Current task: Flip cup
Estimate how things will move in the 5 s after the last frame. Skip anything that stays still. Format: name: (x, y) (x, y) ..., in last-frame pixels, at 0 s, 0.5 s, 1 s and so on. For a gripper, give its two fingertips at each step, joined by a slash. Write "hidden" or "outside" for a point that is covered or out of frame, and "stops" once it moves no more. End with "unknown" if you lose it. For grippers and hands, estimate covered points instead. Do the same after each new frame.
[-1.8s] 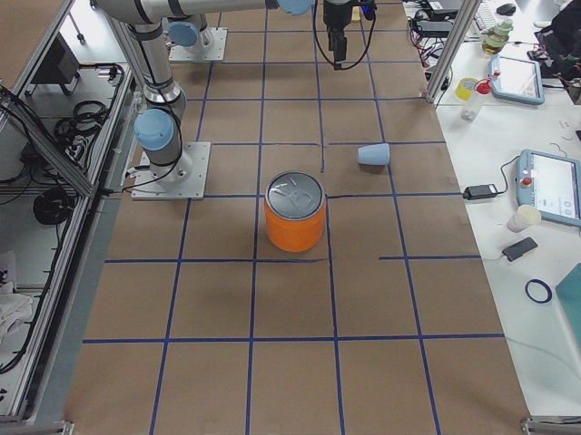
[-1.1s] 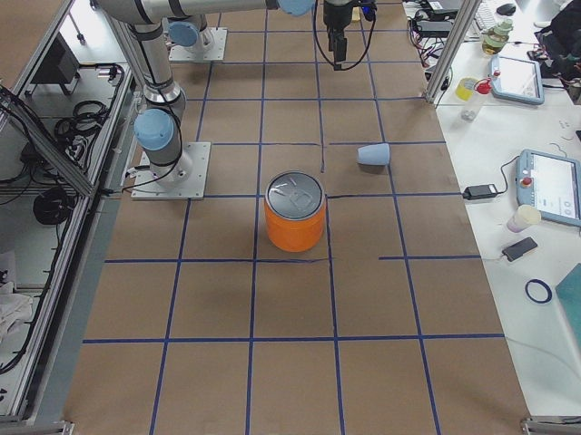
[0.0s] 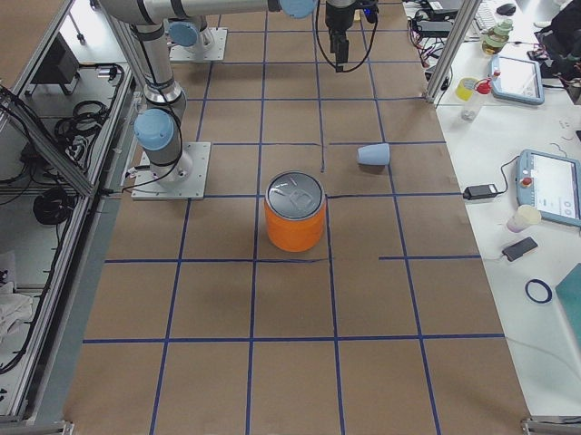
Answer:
light blue cup: (374, 155) (374, 155) (374, 155) (374, 155) (375, 153) (375, 150) (376, 147) (362, 126) (348, 104) (334, 83) (330, 83)
robot's right gripper: (334, 55)/(339, 72) (335, 55)/(340, 72) (339, 57)/(344, 74) (358, 95)/(363, 113) (370, 133)/(375, 152) (371, 149)/(376, 167) (371, 140)/(378, 154) (354, 99)/(369, 107) (333, 83)/(350, 81) (322, 86)/(337, 82) (319, 85)/(335, 82)

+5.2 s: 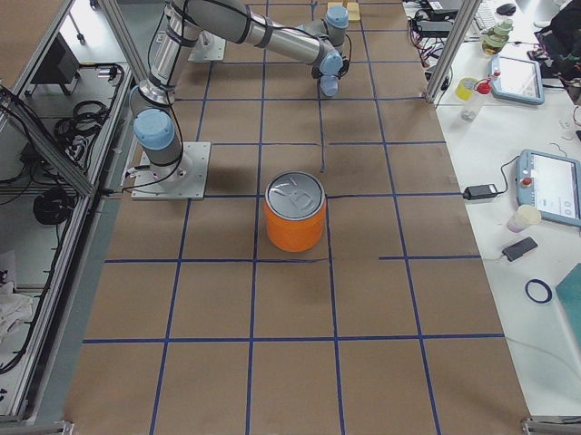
light blue cup: (329, 83) (328, 82) (328, 81) (328, 80) (328, 80) (328, 80) (328, 80) (330, 78) (333, 76) (337, 74) (341, 56)
robot's left gripper: outside outside outside/(311, 4) (325, 28)/(329, 28) (329, 50)/(335, 46) (329, 64)/(336, 60) (325, 74)/(333, 69) (330, 75)/(338, 71) (339, 69)/(340, 69) (347, 60)/(347, 60) (354, 43)/(355, 43)
robot's right gripper: (319, 85)/(336, 81) (322, 75)/(342, 71) (327, 64)/(353, 64) (327, 60)/(348, 72) (323, 54)/(329, 73) (322, 48)/(322, 66) (320, 46)/(320, 64) (320, 46)/(320, 64) (319, 47)/(320, 64) stops

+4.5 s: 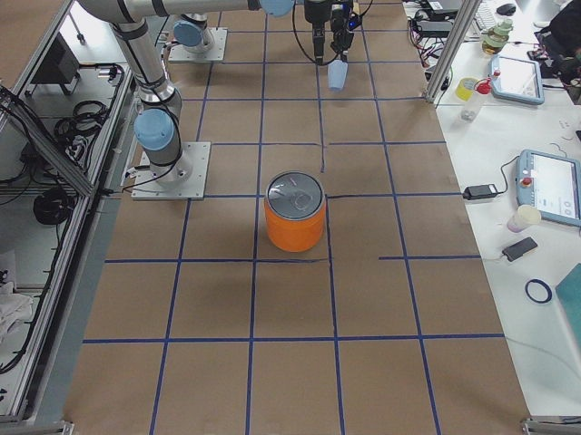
light blue cup: (337, 74) (341, 55) (346, 36) (348, 31) stops
robot's left gripper: (347, 59)/(347, 59) (354, 43)/(355, 43) (351, 25)/(351, 25) (349, 25)/(349, 25) (354, 29)/(354, 29) (354, 31)/(355, 33) (353, 24)/(354, 33) (337, 8)/(339, 17) outside outside outside

